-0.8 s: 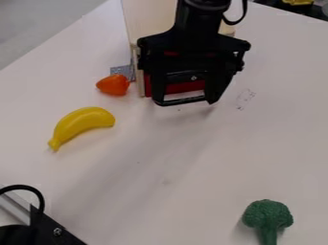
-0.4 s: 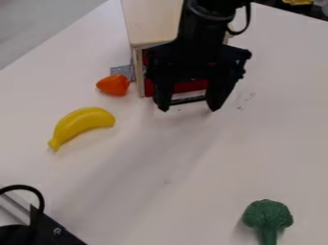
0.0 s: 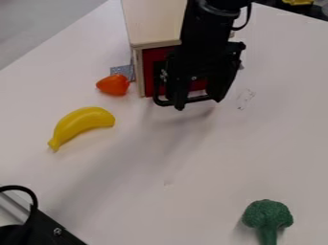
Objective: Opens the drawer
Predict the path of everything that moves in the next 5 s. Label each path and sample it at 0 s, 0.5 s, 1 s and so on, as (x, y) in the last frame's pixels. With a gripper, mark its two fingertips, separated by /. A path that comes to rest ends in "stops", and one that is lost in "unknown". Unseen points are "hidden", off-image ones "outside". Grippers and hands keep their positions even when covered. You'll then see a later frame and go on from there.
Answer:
red drawer with black handle: (182, 70) (182, 70) (182, 70) (182, 70) (182, 70) (182, 70) (182, 70) (182, 70) (183, 74) (184, 80) (186, 88)
black robot gripper: (179, 109)/(218, 101) (176, 122)/(205, 104) (175, 126)/(197, 102) (175, 116)/(196, 92) (173, 113)/(191, 89) (167, 120)/(183, 96) (166, 124)/(179, 105) (167, 126)/(176, 114) (167, 132)/(175, 120) (166, 144)/(175, 130) (166, 158)/(175, 143)

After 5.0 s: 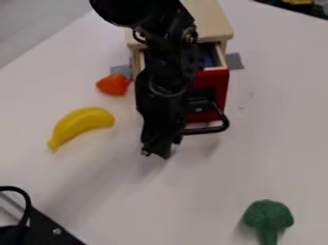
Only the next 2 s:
red drawer with black handle: (186, 88) (187, 91) (187, 93) (188, 95) (189, 97)
black robot gripper: (166, 158)/(175, 143) (166, 162)/(176, 147) (166, 164)/(182, 149) (168, 160)/(194, 146) (170, 156)/(207, 143)

